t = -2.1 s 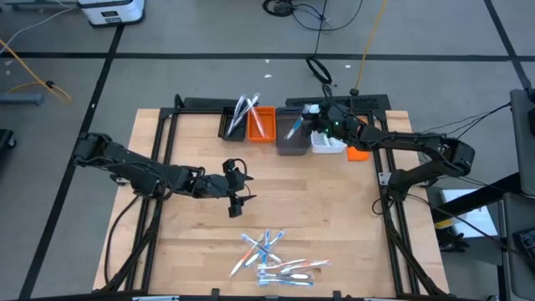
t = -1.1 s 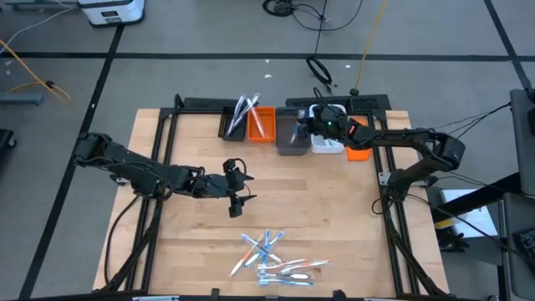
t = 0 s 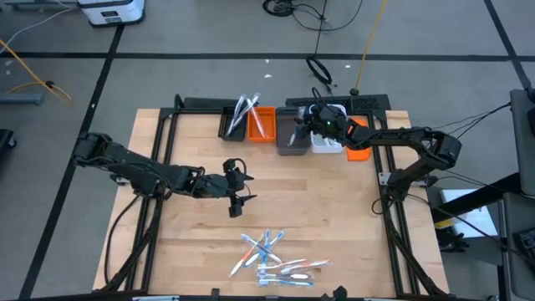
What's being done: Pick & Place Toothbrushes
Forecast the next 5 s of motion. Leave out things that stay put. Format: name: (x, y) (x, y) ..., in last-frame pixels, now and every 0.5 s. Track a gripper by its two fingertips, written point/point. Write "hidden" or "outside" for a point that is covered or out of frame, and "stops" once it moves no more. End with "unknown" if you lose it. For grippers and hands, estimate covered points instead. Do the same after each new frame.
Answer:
light blue wrapped toothbrush: (264, 249) (264, 249) (264, 249) (264, 249) (264, 249) (264, 250) (264, 249) (264, 246) (264, 242) (260, 241) (256, 221)
robot's left gripper: (254, 179)/(257, 195) (254, 181)/(256, 196) (252, 184)/(254, 199) (251, 192)/(252, 208) (254, 190)/(255, 206) (254, 190)/(255, 206) (254, 190)/(255, 206) (254, 190)/(255, 206) (254, 190)/(255, 206) (254, 190)/(255, 206) (254, 195)/(255, 210)
robot's right gripper: (295, 117)/(301, 114) (294, 123)/(300, 119) (289, 134)/(294, 130) (279, 168)/(282, 161) (279, 220)/(280, 212) (278, 247)/(277, 238) (279, 244)/(278, 234) (279, 239)/(278, 230) (282, 238)/(282, 236) (279, 233)/(279, 233) (275, 215)/(275, 215)

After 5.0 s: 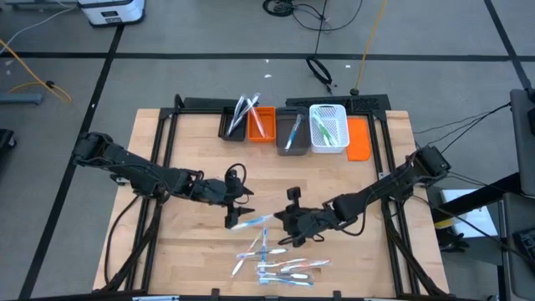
light blue wrapped toothbrush: (256, 221) (256, 213) (255, 206) (255, 198) (258, 193) (262, 188) (265, 184) stops
robot's left gripper: (254, 195)/(255, 210) (252, 202)/(252, 217) (249, 207)/(249, 211) (250, 204)/(250, 204) (255, 197)/(255, 197) (264, 189)/(264, 190) (267, 186)/(267, 186) (273, 184)/(273, 184) stops
robot's right gripper: (275, 215)/(275, 215) (268, 201)/(268, 201) (267, 200)/(267, 200) (268, 198)/(268, 196) (284, 201)/(285, 191) (293, 199)/(295, 188) (295, 195)/(295, 184) (293, 190)/(293, 179) (279, 190)/(278, 179) stops

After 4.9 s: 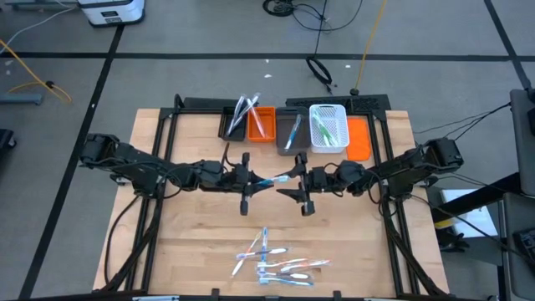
light blue wrapped toothbrush: (268, 181) (267, 181) (268, 181) (273, 174) (281, 151) (287, 133) (292, 126) (290, 130) stops
robot's left gripper: (274, 184)/(274, 184) (274, 184)/(274, 184) (273, 184)/(273, 185) (266, 171)/(268, 185) (256, 176)/(258, 192) (255, 180)/(257, 195) stops
robot's right gripper: (277, 190)/(275, 178) (268, 188)/(267, 177) (265, 178)/(265, 177) (269, 176)/(269, 175) (274, 147)/(275, 146) (285, 121)/(286, 120) (292, 117)/(293, 117) (287, 123)/(287, 122) (286, 128)/(286, 128) (283, 129)/(288, 126) (285, 127)/(290, 123)

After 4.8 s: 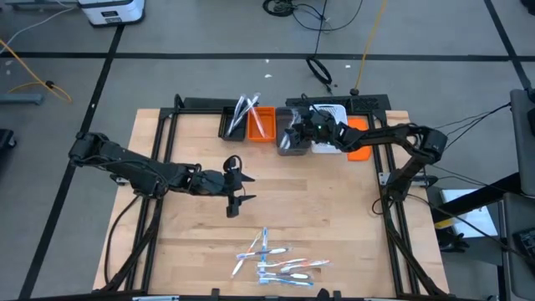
grey and white wrapped toothbrush: (263, 253) (263, 253) (263, 253) (263, 253) (263, 253) (263, 253) (263, 253) (263, 253) (264, 245) (265, 241) (265, 241)
orange and white wrapped toothbrush: (305, 266) (305, 266) (305, 266) (305, 266) (305, 266) (305, 266) (305, 267) (303, 266) (302, 260) (302, 259) (300, 249)
pink and white wrapped toothbrush: (283, 264) (283, 264) (283, 264) (283, 264) (283, 264) (283, 264) (283, 264) (281, 263) (283, 249) (283, 243) (283, 239)
robot's right gripper: (285, 128)/(291, 124) (279, 140)/(283, 135) (278, 199)/(277, 192) (293, 242)/(291, 232) (307, 259)/(305, 248) (309, 263)/(308, 253) (311, 268)/(310, 258) (309, 267)/(308, 259) (311, 264)/(311, 263) (309, 262)/(309, 261) (307, 253)/(307, 252)

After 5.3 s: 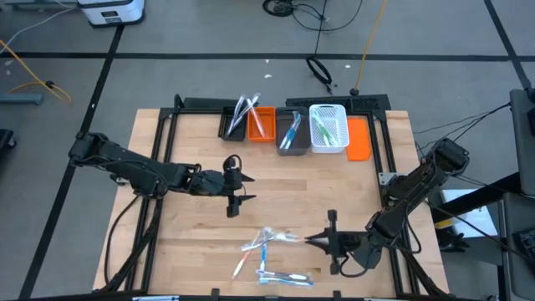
orange and white wrapped toothbrush: (298, 240) (292, 223) (286, 209) (279, 198) (277, 194) (275, 192) (274, 190) (272, 188) (271, 184) (270, 172) (270, 160)
pink and white wrapped toothbrush: (283, 236) (289, 223) (287, 209) (281, 199) (280, 196) stops
robot's left gripper: (255, 181)/(256, 196) (259, 185)/(260, 201) (262, 189)/(262, 205) (266, 187)/(265, 203) (272, 189)/(272, 198) (272, 193)/(272, 193) (272, 190)/(272, 190) (272, 190)/(272, 190) (272, 189)/(272, 189) (270, 187)/(270, 191) (257, 180)/(258, 187)
robot's right gripper: (306, 242)/(306, 241) (299, 229)/(299, 228) (292, 212)/(292, 211) (285, 204)/(286, 203) (283, 202)/(284, 201) (282, 208)/(282, 203) (280, 201)/(282, 192) (273, 193)/(276, 181) (270, 193)/(271, 188) (271, 188)/(271, 188) (269, 169)/(270, 169)

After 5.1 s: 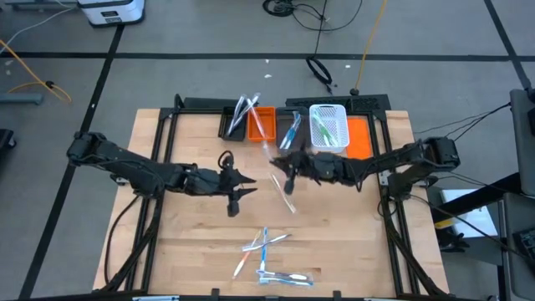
orange and white wrapped toothbrush: (270, 157) (273, 129) (258, 118) (262, 111) (262, 110) (260, 113) (255, 119) stops
robot's left gripper: (256, 182)/(257, 189) (255, 188)/(256, 195) (256, 194)/(257, 201) (255, 200)/(256, 207) (255, 199)/(256, 206) (255, 199)/(256, 206) (255, 199)/(256, 206) (254, 199)/(255, 206) (253, 200)/(253, 206) stops
robot's right gripper: (270, 162)/(270, 161) (271, 131)/(271, 131) (259, 121)/(259, 121) (263, 111)/(263, 110) (262, 111)/(263, 111) (262, 112)/(263, 112) (261, 113)/(263, 111) (257, 119)/(259, 116) (248, 154)/(248, 151) (259, 199)/(258, 195) (267, 203)/(268, 199)

